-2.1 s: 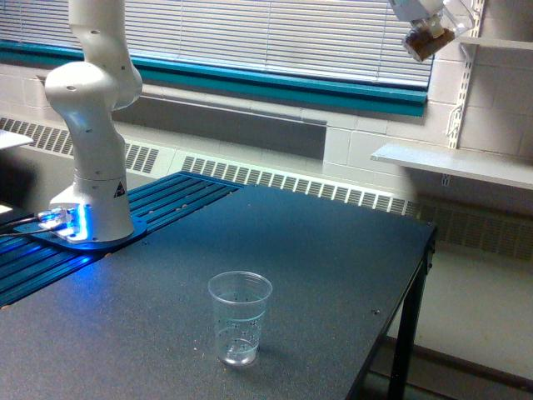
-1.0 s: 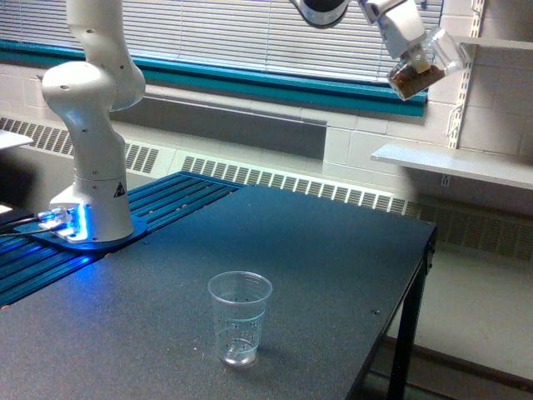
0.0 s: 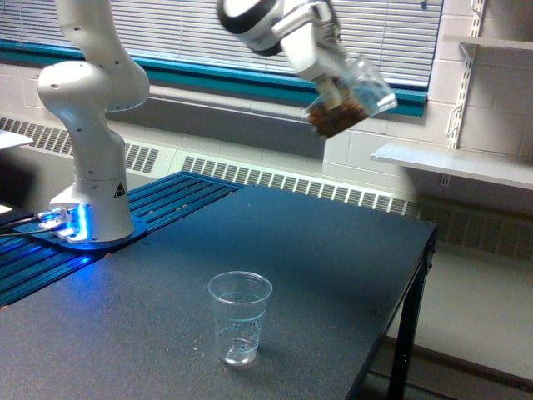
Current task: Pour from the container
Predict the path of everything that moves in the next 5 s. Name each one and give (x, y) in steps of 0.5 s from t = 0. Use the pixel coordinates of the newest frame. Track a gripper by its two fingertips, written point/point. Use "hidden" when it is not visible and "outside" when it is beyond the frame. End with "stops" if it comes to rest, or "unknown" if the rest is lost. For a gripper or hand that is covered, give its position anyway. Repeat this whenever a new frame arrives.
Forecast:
clear plastic measuring cup: (351, 98) (304, 127) (259, 163) (220, 188) (203, 201) (201, 213) (198, 221) (197, 225) (199, 226) (203, 227) (204, 228)
brown almonds: (336, 118) (288, 148) (243, 178) (205, 202) (189, 213) (186, 223) (184, 229) (183, 232) (187, 235) (193, 235) (193, 235)
gripper: (349, 108)/(351, 109) (299, 139)/(302, 139) (258, 169)/(261, 169) (215, 196)/(219, 196) (196, 206)/(200, 206) (197, 221)/(201, 221) (194, 225)/(197, 225) (190, 230)/(193, 230) (192, 230)/(195, 231) (200, 229)/(202, 230) (200, 229)/(202, 230)

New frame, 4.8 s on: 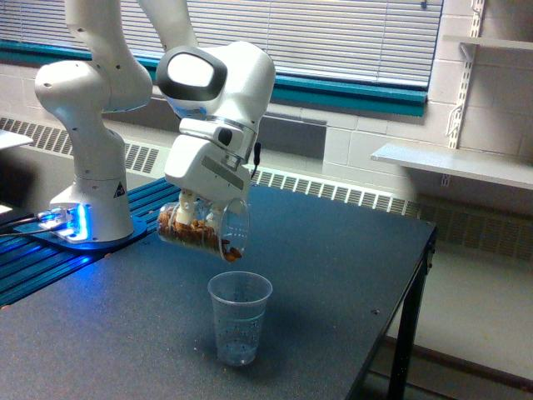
brown almonds: (194, 235) (192, 236) (195, 239) (201, 245) (205, 253) (212, 271) (220, 294) (230, 315) (237, 330) (241, 340) (242, 342)

